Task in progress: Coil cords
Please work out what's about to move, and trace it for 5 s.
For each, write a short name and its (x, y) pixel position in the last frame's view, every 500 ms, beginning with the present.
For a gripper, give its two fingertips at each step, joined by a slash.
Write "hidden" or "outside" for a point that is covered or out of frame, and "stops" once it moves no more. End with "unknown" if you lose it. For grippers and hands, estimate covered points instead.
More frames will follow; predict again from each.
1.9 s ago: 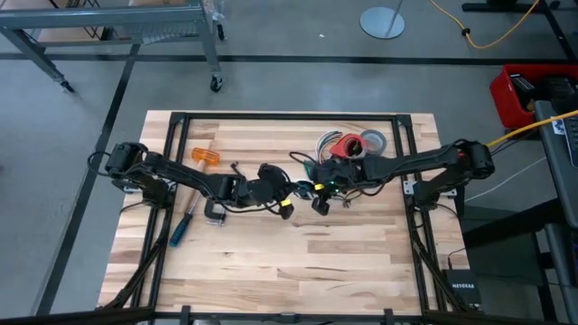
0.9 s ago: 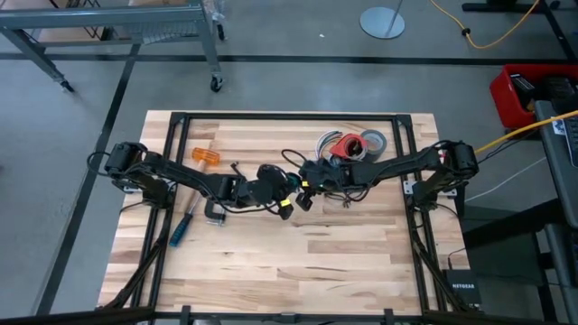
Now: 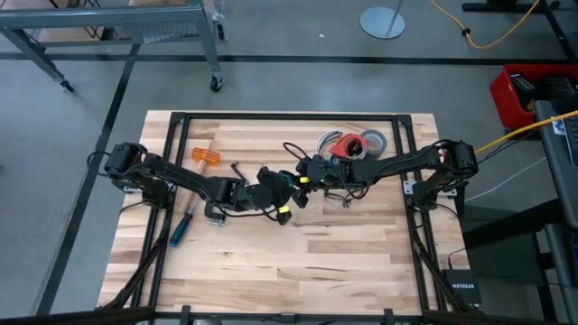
spool of green wire: (286, 180) (286, 179) (285, 178) (281, 179) (282, 186) (286, 192) (293, 197) (299, 209) (300, 209) (301, 194) (297, 168)
robot's left gripper: (296, 193)/(297, 194) (294, 195)/(296, 199) (292, 197)/(292, 198) (298, 194)/(298, 194) (293, 199)/(293, 199) (292, 207)/(292, 207) (292, 213)/(292, 213) (290, 217)/(290, 219) (286, 216)/(287, 222) (278, 197)/(281, 204) (287, 195)/(290, 202)
robot's right gripper: (290, 178)/(290, 178) (289, 177)/(289, 177) (289, 178)/(289, 177) (283, 180)/(283, 180) (283, 188)/(283, 188) (289, 195)/(289, 195) (296, 205)/(296, 204) (301, 214)/(301, 214) (303, 213)/(303, 213) (304, 198)/(304, 198) (299, 173)/(299, 173)

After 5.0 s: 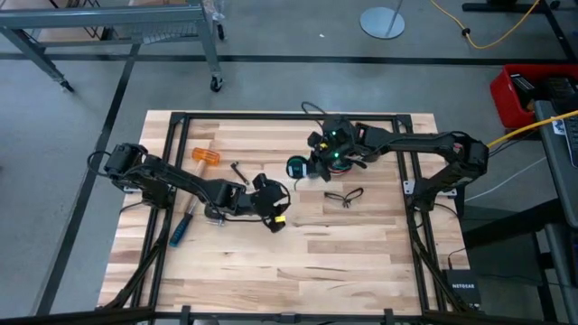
spool of green wire: (297, 168) (295, 166) (294, 165) (294, 168) (297, 175) (301, 181) (303, 189) (302, 196) (301, 198) stops
robot's left gripper: (287, 195)/(290, 202) (286, 195)/(290, 202) (290, 183)/(294, 190) (291, 183)/(293, 186) (291, 184)/(291, 184) (291, 187)/(292, 187) (292, 191)/(292, 191) (292, 196)/(292, 196) stops
robot's right gripper: (299, 173)/(299, 173) (297, 170)/(297, 170) (296, 170)/(296, 169) (296, 169)/(296, 169) (297, 180)/(297, 180) (305, 189)/(305, 188) (306, 196)/(306, 196) (304, 201)/(304, 200) (302, 201)/(302, 201) (303, 206)/(303, 205) (302, 206)/(302, 206)

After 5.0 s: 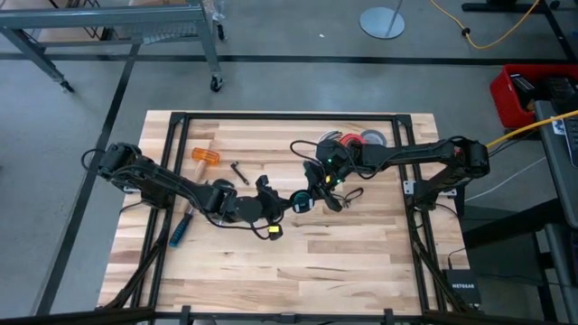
spool of green wire: (302, 201) (302, 201) (301, 203) (298, 204) (301, 209) (301, 209) (300, 207) (297, 203) (295, 194) (296, 192) (286, 181)
robot's left gripper: (295, 198)/(295, 198) (294, 196)/(294, 196) (294, 204)/(295, 204) (292, 203)/(293, 208) (289, 204)/(290, 210) (287, 204)/(289, 208) (289, 202)/(290, 205) (268, 199)/(268, 199) (240, 197)/(240, 197) (271, 200)/(271, 200) (277, 197)/(281, 201)
robot's right gripper: (302, 206)/(302, 206) (303, 207)/(302, 205) (300, 205)/(299, 204) (299, 207)/(299, 207) (300, 209)/(300, 209) (301, 209)/(300, 209) (300, 208)/(300, 208) (299, 203)/(298, 203) (298, 194)/(298, 193) (298, 192)/(298, 192) (287, 180)/(287, 179)

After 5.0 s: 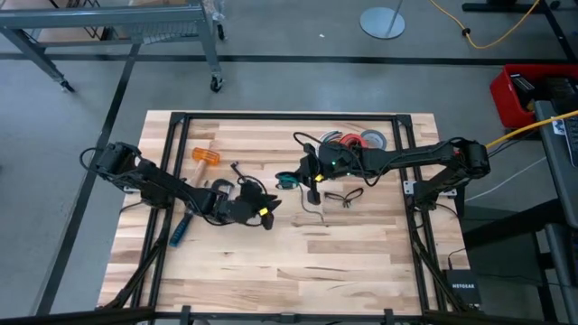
spool of green wire: (286, 181) (281, 160) (280, 155) (280, 155) (280, 153) (280, 153) (284, 166) (295, 182) (295, 178) (284, 176) (277, 176)
robot's left gripper: (277, 197)/(281, 201) (286, 195)/(289, 200) (290, 193)/(292, 198) (293, 192)/(295, 197) (295, 188)/(296, 193) (296, 192)/(296, 192) (285, 194)/(285, 194) (277, 191)/(277, 191) (285, 188)/(285, 188) (291, 182)/(291, 182) (291, 187)/(291, 187)
robot's right gripper: (287, 180)/(287, 179) (280, 157)/(280, 157) (278, 152)/(278, 152) (278, 151)/(278, 150) (278, 149)/(278, 148) (277, 149)/(278, 148) (282, 162)/(282, 161) (301, 185)/(301, 184) (304, 177)/(304, 177) (286, 174)/(286, 174) (277, 174)/(278, 174)

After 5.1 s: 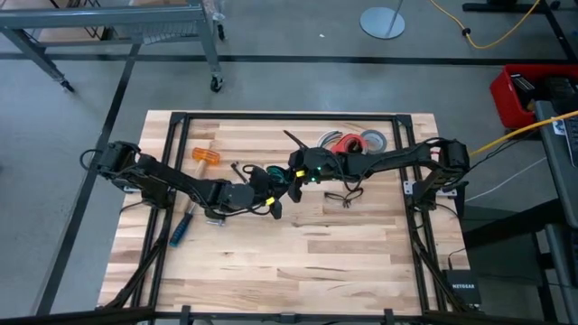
spool of green wire: (275, 176) (275, 176) (286, 185) (293, 190) (287, 181) (275, 173) (274, 173) (274, 173) (273, 175) (273, 177) (275, 181)
robot's left gripper: (291, 188)/(291, 188) (289, 190)/(289, 190) (284, 203)/(284, 203) (282, 206)/(282, 206) (293, 217)/(294, 221) (294, 191)/(297, 198) (293, 192)/(296, 198) (292, 190)/(295, 195) (293, 187)/(295, 192) (293, 187)/(293, 187) (291, 192)/(291, 193)
robot's right gripper: (276, 175)/(276, 174) (275, 174)/(275, 174) (291, 191)/(291, 191) (297, 198)/(297, 198) (289, 187)/(289, 187) (275, 176)/(275, 175) (274, 176)/(274, 175) (274, 176)/(274, 176) (274, 176)/(274, 176) (274, 178)/(274, 177) (277, 183)/(277, 183)

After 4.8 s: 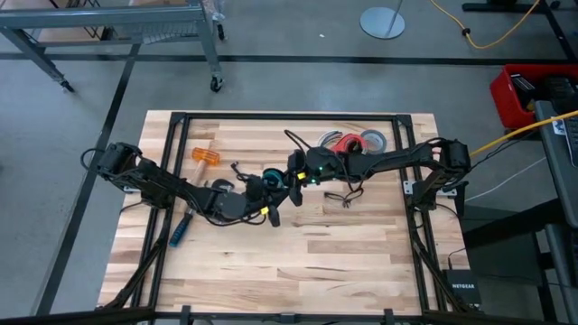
spool of green wire: (273, 179) (277, 185) (280, 187) (280, 188) (282, 194) (285, 202) (288, 206) (291, 211) (295, 215) stops
robot's left gripper: (291, 189)/(291, 189) (291, 194)/(291, 194) (292, 196)/(292, 196) (294, 198)/(294, 198) (295, 204)/(295, 204) (287, 216)/(287, 216) (286, 221)/(286, 221) (288, 220)/(288, 220) (289, 216)/(290, 219) (290, 212)/(292, 215) (291, 214)/(291, 214)
robot's right gripper: (273, 181)/(273, 180) (280, 186)/(280, 185) (283, 187)/(283, 187) (280, 186)/(280, 185) (281, 190)/(281, 190) (284, 200)/(284, 199) (295, 217)/(295, 216) (298, 221)/(298, 221) stops

